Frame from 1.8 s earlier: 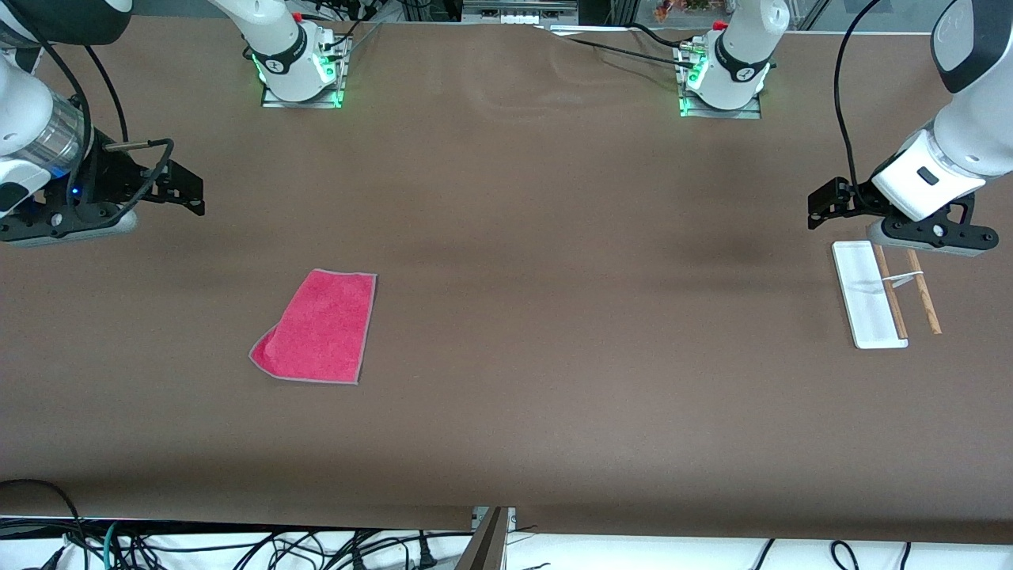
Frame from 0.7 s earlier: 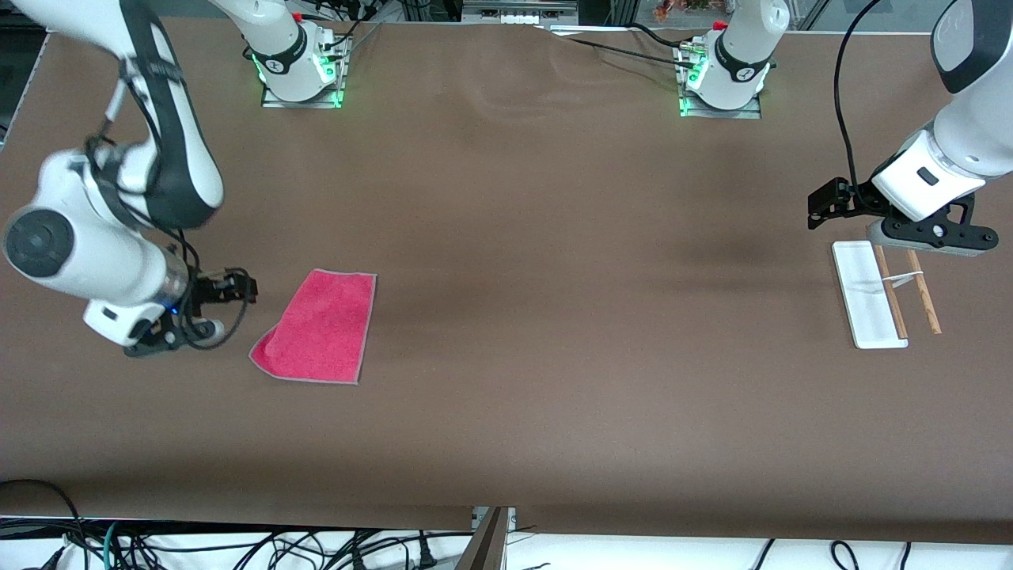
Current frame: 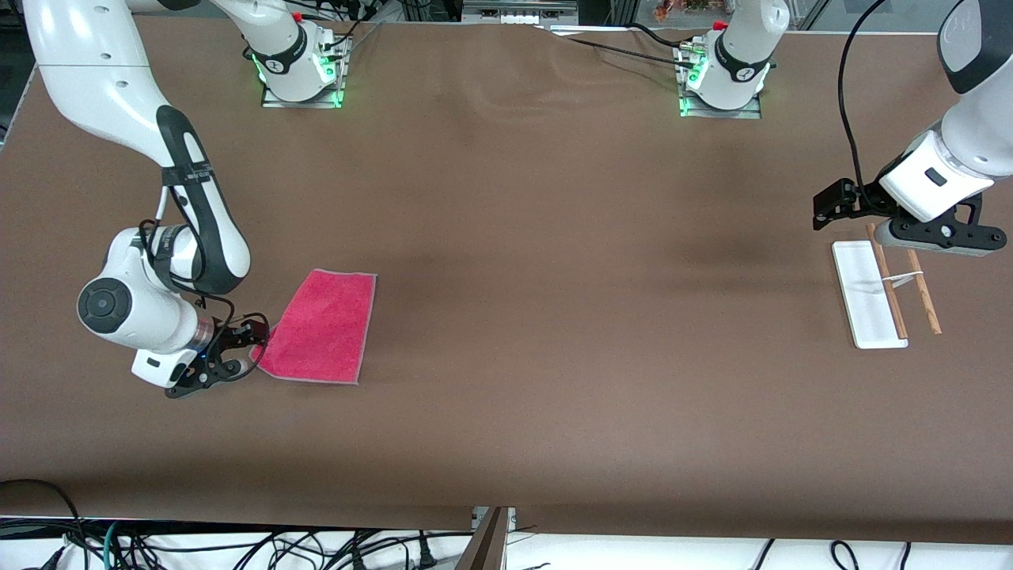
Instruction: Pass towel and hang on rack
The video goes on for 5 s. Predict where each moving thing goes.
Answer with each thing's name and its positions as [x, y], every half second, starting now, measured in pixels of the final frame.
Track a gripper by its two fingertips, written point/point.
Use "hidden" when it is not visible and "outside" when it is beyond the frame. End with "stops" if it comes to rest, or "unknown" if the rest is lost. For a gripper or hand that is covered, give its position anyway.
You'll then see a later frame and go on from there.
pink and grey towel: [321, 329] [321, 329] [321, 329] [321, 329] [321, 327] [353, 304] [403, 261] [454, 219] [520, 201] [580, 187] [575, 189]
robot's left gripper: [816, 224]/[875, 232] [817, 224]/[876, 232] [819, 224]/[878, 232] [825, 225]/[884, 231] [829, 226]/[888, 231] [829, 226]/[888, 231] [790, 216]/[844, 231] [699, 197]/[735, 228] [648, 198]/[661, 245] [611, 206]/[606, 260] [595, 238]/[588, 294]
robot's right gripper: [220, 356]/[262, 340] [235, 360]/[266, 348] [251, 356]/[256, 355] [252, 353]/[253, 353] [269, 322]/[270, 321] [324, 266]/[325, 266] [375, 207]/[376, 207] [435, 163]/[436, 163] [516, 143]/[517, 143] [578, 131]/[580, 131] [578, 132]/[579, 132]

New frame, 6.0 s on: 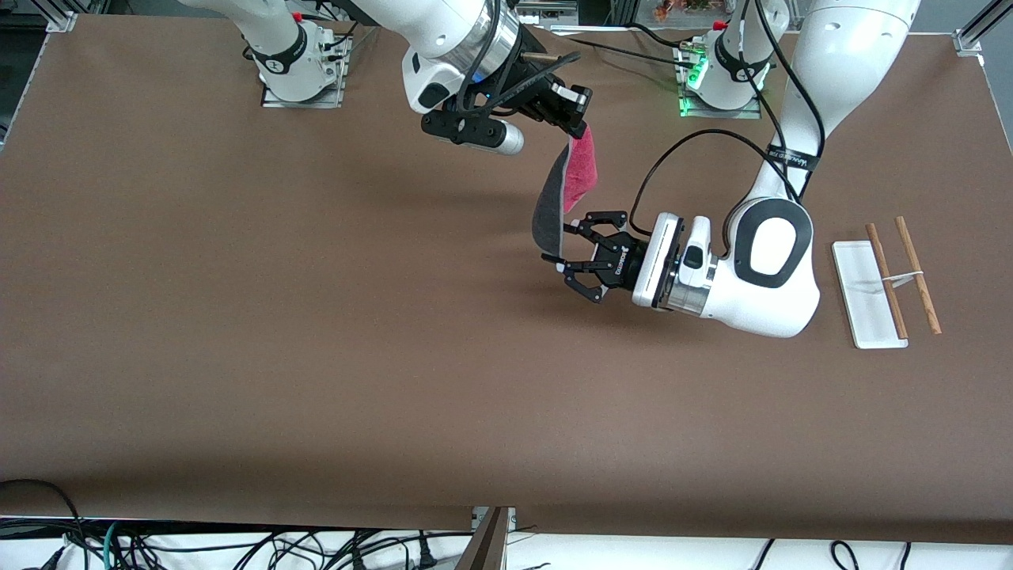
pink and grey towel: [564, 192] [557, 223] [551, 254] [573, 279] [660, 276] [770, 257] [845, 267] [882, 272] [893, 273] stops
robot's left gripper: [555, 224]/[545, 256] [552, 240]/[551, 241] [556, 243]/[556, 244] [589, 238]/[589, 239] [694, 246]/[694, 247] [799, 244]/[798, 245] [915, 247]/[915, 248] [961, 259]/[961, 260] [984, 264]/[984, 265] [968, 271]/[969, 271] [956, 269]/[960, 281]
robot's right gripper: [580, 130]/[581, 130] [580, 130]/[581, 130] [557, 135]/[586, 141] [482, 163]/[535, 172] [307, 210]/[360, 205] [149, 215]/[212, 204] [127, 214]/[190, 206] [130, 213]/[193, 204] [132, 210]/[195, 201] stops

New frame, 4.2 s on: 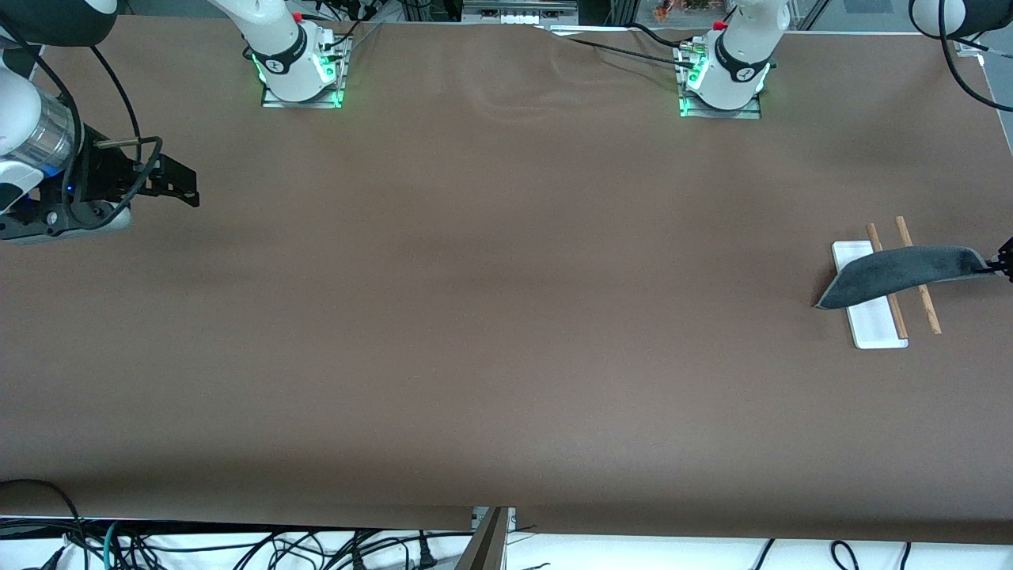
robot's left gripper: [978, 267]/[978, 268] [965, 272]/[965, 273] [955, 264]/[963, 286] [960, 255]/[976, 294] [970, 253]/[989, 290] [1008, 262]/outside [997, 251]/outside [913, 263]/[948, 306] [859, 241]/[914, 263] [838, 234]/[900, 242] [838, 231]/[900, 239]

